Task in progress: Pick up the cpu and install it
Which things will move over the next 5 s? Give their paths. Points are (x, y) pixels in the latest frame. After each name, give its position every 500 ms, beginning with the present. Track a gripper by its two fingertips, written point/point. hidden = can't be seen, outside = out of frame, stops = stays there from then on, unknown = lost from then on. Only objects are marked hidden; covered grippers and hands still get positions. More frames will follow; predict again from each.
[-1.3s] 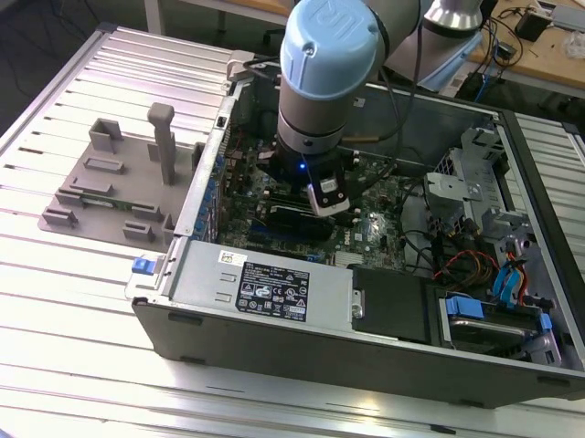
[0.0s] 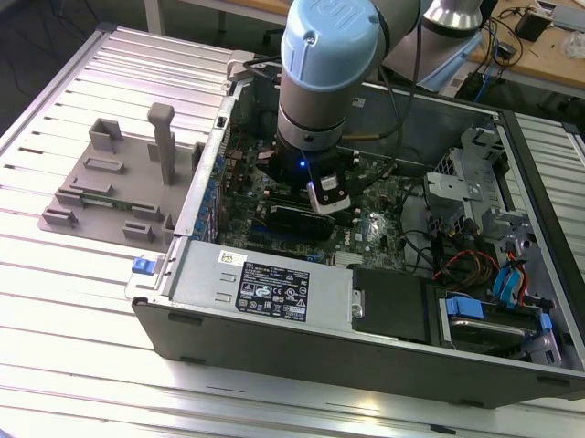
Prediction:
black robot gripper: (287, 207)/(292, 208) (287, 204)/(292, 205) (287, 201)/(291, 202) (284, 200)/(289, 201) (287, 198)/(292, 199) (293, 196)/(298, 197) (299, 194)/(304, 195) (306, 192)/(310, 193) (319, 192)/(324, 193) (320, 182)/(324, 183) (321, 177)/(325, 178)

